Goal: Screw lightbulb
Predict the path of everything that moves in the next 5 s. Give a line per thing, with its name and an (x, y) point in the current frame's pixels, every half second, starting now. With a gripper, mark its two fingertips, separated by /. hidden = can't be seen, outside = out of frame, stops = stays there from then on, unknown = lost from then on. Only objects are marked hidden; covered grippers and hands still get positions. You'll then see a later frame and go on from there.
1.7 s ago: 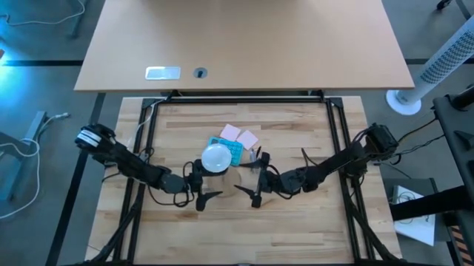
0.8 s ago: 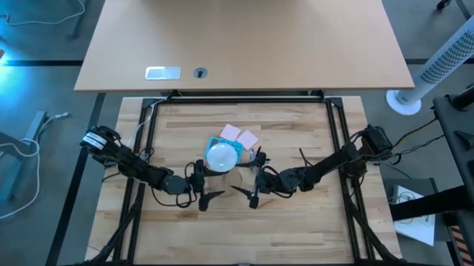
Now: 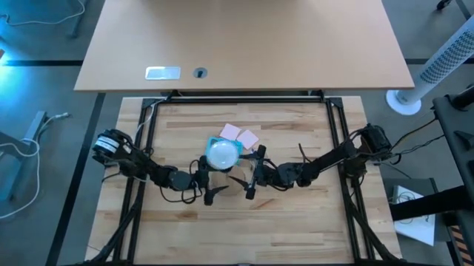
white light bulb: (222, 155) (221, 156) (222, 155) (226, 154) (228, 156) (235, 169) (243, 182) (241, 170) (237, 145) (238, 137) (237, 140)
lamp socket with round wooden base: (227, 177) (227, 177) (227, 177) (229, 175) (229, 177) (232, 184) (235, 191) (234, 182) (233, 162) (234, 155) (233, 155)
robot's left gripper: (226, 170)/(228, 186) (226, 163)/(229, 180) (230, 162)/(232, 171) (230, 160)/(232, 167) (231, 161)/(233, 169) (238, 182)/(236, 190) (246, 193)/(244, 201) (242, 175)/(242, 182) (232, 144)/(236, 150) (230, 138)/(235, 144) (231, 140)/(235, 146)
robot's right gripper: (228, 176)/(234, 157) (226, 174)/(231, 155) (221, 170)/(228, 151) (220, 165)/(225, 150) (221, 164)/(223, 157) (228, 188)/(225, 179) (242, 200)/(234, 192) (233, 180)/(229, 162) (225, 151)/(232, 135) (225, 141)/(234, 130) (227, 141)/(231, 135)

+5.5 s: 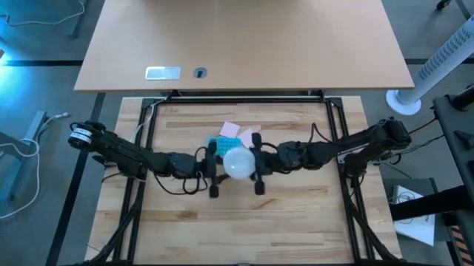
white light bulb: (239, 163) (251, 190) (244, 169) (236, 142) (235, 134) (235, 134) (234, 145) (237, 168) (239, 176) stops
lamp socket with round wooden base: (233, 174) (241, 195) (238, 180) (233, 158) (231, 151) (231, 151) (230, 160) (231, 179) (232, 185) stops
robot's left gripper: (238, 166)/(238, 174) (246, 189)/(244, 196) (243, 171)/(243, 179) (231, 145)/(235, 152) (225, 138)/(229, 144) (225, 138)/(229, 144) (226, 147)/(229, 154) (233, 176)/(233, 181) (237, 182)/(236, 187) (238, 178)/(237, 189) (238, 177)/(236, 190)
robot's right gripper: (231, 169)/(231, 160) (243, 195)/(238, 187) (240, 185)/(235, 168) (228, 155)/(234, 138) (222, 139)/(234, 125) (223, 136)/(231, 126) (222, 147)/(226, 140) (228, 179)/(227, 170) (232, 185)/(229, 177) stops

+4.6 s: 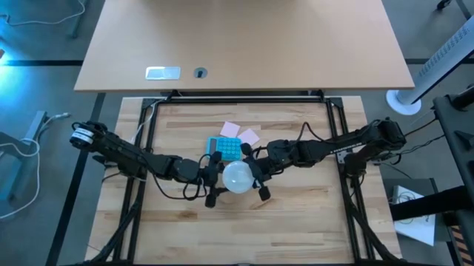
white light bulb: (238, 177) (238, 176) (238, 176) (238, 170) (238, 152) (234, 138) (233, 134) (232, 134) (236, 157) (245, 174) (248, 183)
lamp socket with round wooden base: (233, 186) (233, 186) (233, 186) (233, 182) (234, 166) (232, 158) (232, 155) (231, 155) (229, 174) (235, 186) (238, 192)
robot's left gripper: (238, 177)/(237, 190) (240, 177)/(238, 190) (240, 178)/(239, 187) (239, 175)/(238, 178) (236, 159)/(237, 162) (231, 149)/(233, 152) (229, 145)/(231, 147) (230, 146)/(231, 149) (235, 168)/(236, 171) (242, 188)/(241, 191) (247, 186)/(244, 195)
robot's right gripper: (233, 185)/(229, 177) (232, 185)/(229, 177) (232, 184)/(229, 176) (232, 180)/(229, 168) (229, 166)/(230, 147) (227, 149)/(234, 132) (221, 143)/(229, 128) (222, 139)/(226, 133) (228, 164)/(227, 155) (240, 191)/(235, 183) (243, 193)/(237, 185)

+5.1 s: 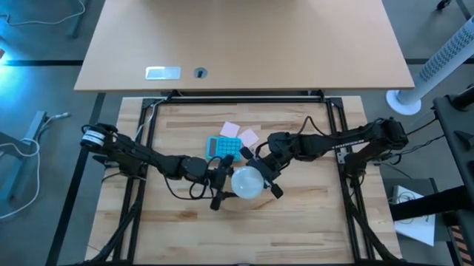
white light bulb: (247, 183) (247, 182) (251, 173) (264, 146) (284, 109) hidden (314, 112) (314, 112) (314, 111) (316, 111) (318, 111)
lamp socket with round wooden base: (237, 192) (237, 192) (236, 192) (235, 192) (235, 192) (235, 192) (235, 192) (236, 190) (241, 183) (245, 176) (248, 171)
robot's left gripper: (248, 184)/(244, 196) (247, 184)/(243, 197) (245, 186)/(243, 194) (244, 186)/(242, 193) (244, 185)/(242, 193) (244, 185)/(242, 193) (244, 186)/(242, 193) (244, 184)/(242, 192) (246, 175)/(246, 182) (251, 167)/(252, 175) (253, 161)/(255, 168)
robot's right gripper: (243, 192)/(237, 185) (242, 192)/(237, 185) (242, 191)/(237, 183) (256, 153)/(255, 144) (282, 117)/(285, 111) (293, 117)/(297, 113) (306, 121)/(311, 118) (307, 116)/(315, 114) (307, 110)/(319, 107) (310, 95)/(322, 92) (307, 95)/(319, 91)

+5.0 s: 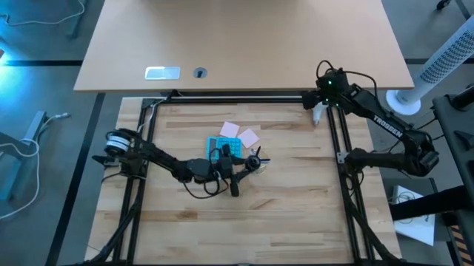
lamp socket with round wooden base: (248, 171) (239, 174) (233, 176) (230, 177) stops
robot's left gripper: (253, 161)/(255, 168) (250, 163)/(252, 172) (237, 165)/(238, 174) (222, 164)/(223, 177) (205, 163)/(205, 175) (198, 161)/(198, 174) (192, 160)/(191, 172) (188, 168)/(184, 181) (190, 156)/(188, 168) (188, 162)/(184, 174) (190, 164)/(187, 175)
robot's right gripper: (307, 95)/(319, 91) (302, 99)/(314, 93) (302, 98)/(314, 93) (299, 98)/(310, 91) (289, 123)/(294, 113) (289, 143)/(291, 133) (297, 154)/(297, 142) (298, 162)/(298, 150) stops

